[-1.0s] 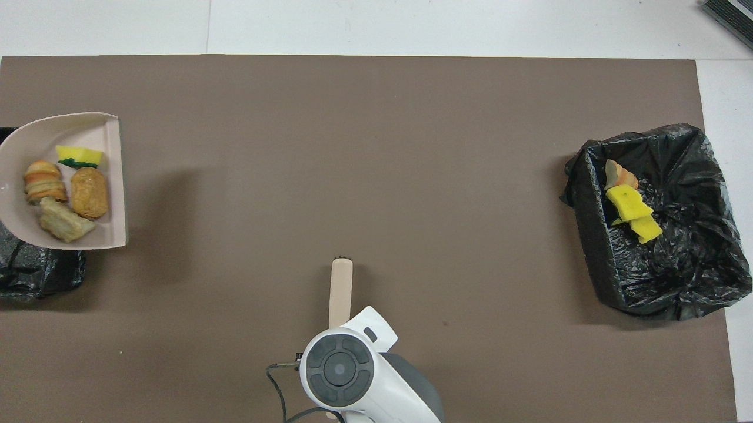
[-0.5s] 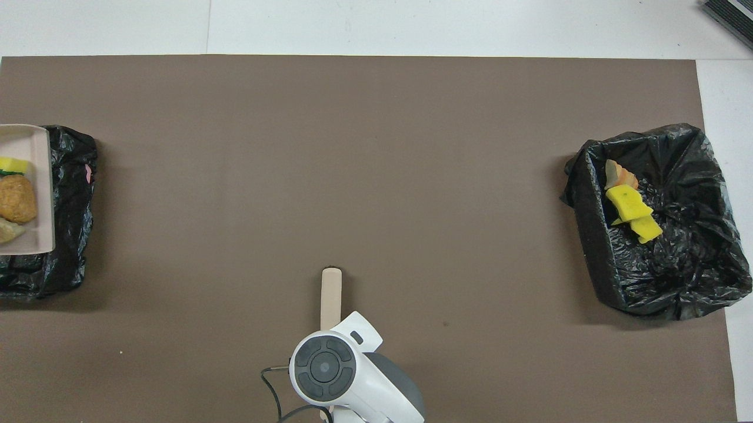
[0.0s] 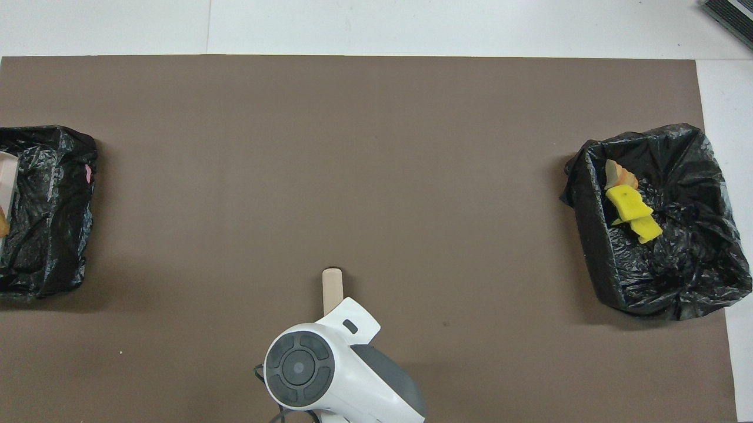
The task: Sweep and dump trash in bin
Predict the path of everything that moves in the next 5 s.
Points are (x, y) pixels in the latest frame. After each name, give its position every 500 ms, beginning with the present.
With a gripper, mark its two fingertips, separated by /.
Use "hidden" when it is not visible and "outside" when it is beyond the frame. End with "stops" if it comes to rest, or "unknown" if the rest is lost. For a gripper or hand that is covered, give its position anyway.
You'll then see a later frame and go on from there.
beige dustpan: (0, 206) hidden hidden hidden (0, 182) (78, 153) (177, 130) (242, 129) (290, 138) (300, 143) (313, 149)
golden brown bread roll: (0, 222) (24, 214) stops
robot's left gripper: outside outside outside outside outside outside (116, 169)/(107, 155) (203, 178)/(190, 169) (274, 194)/(259, 190) (289, 199)/(274, 195) (296, 203)/(281, 199)
robot's right gripper: (355, 354)/(316, 356) (421, 303)/(367, 316) (516, 232)/(463, 256) (622, 192)/(562, 211) (659, 189)/(597, 202) (722, 193)/(658, 195) (722, 201)/(657, 205) stops

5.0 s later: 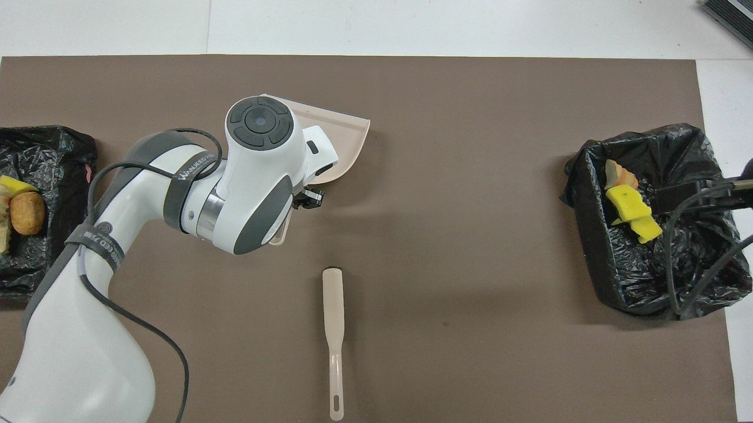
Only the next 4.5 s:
beige dustpan: (313, 149) (315, 152) (315, 152) (315, 152) (322, 154) (345, 172) stops
robot's left gripper: (295, 203)/(280, 199) (297, 205)/(282, 201) (297, 205)/(283, 201) (297, 205)/(283, 201) (305, 208)/(291, 204) (344, 218)/(330, 216) (347, 201)/(311, 197) (264, 163)/(211, 159) (162, 200)/(97, 188) (112, 224)/(40, 214)

